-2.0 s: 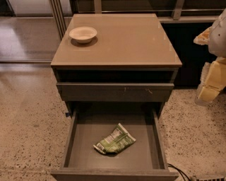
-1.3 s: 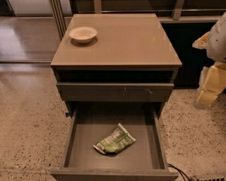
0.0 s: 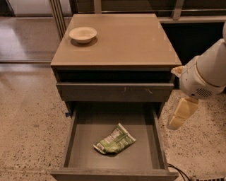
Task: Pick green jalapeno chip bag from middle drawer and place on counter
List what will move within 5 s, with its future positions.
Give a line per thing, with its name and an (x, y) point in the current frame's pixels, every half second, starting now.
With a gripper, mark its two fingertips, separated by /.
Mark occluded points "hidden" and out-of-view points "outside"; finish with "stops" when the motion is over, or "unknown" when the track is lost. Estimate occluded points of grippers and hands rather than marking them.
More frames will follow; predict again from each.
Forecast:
robot gripper: (171, 128)/(172, 71) (160, 137)/(163, 86) (155, 146)/(159, 101) (153, 147)/(156, 102) (144, 148)/(147, 106) (137, 151)/(140, 112) (135, 156)/(140, 119) (134, 156)/(139, 120) (128, 159)/(133, 124) (123, 161)/(127, 128) (120, 162)/(125, 130)

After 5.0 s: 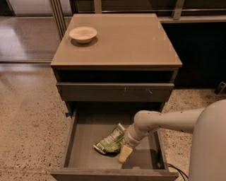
green jalapeno chip bag: (115, 141) (115, 141) (115, 141) (115, 140) (115, 140) (115, 140) (115, 140) (113, 140) (110, 133) (106, 119) (104, 106)
robot gripper: (120, 162)/(125, 130) (113, 160)/(118, 129) (110, 161)/(114, 131) (110, 161)/(115, 133) (111, 157)/(114, 135) (112, 152)/(114, 136) (112, 150)/(114, 137) (112, 146)/(112, 134) (109, 138)/(110, 126) (105, 125)/(107, 112) (104, 112)/(106, 98)

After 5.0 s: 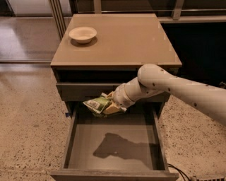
green jalapeno chip bag: (104, 106) (104, 101) (104, 88) (106, 67) (107, 52) (107, 42) (107, 31) (106, 40) (103, 48) stops
robot gripper: (104, 112)/(106, 98) (104, 108)/(106, 94) (103, 95)/(106, 81) (105, 73)/(108, 58) (105, 59)/(109, 43) (106, 48)/(110, 33) (106, 37)/(111, 22) (105, 45)/(108, 31) (102, 54)/(106, 40) stops

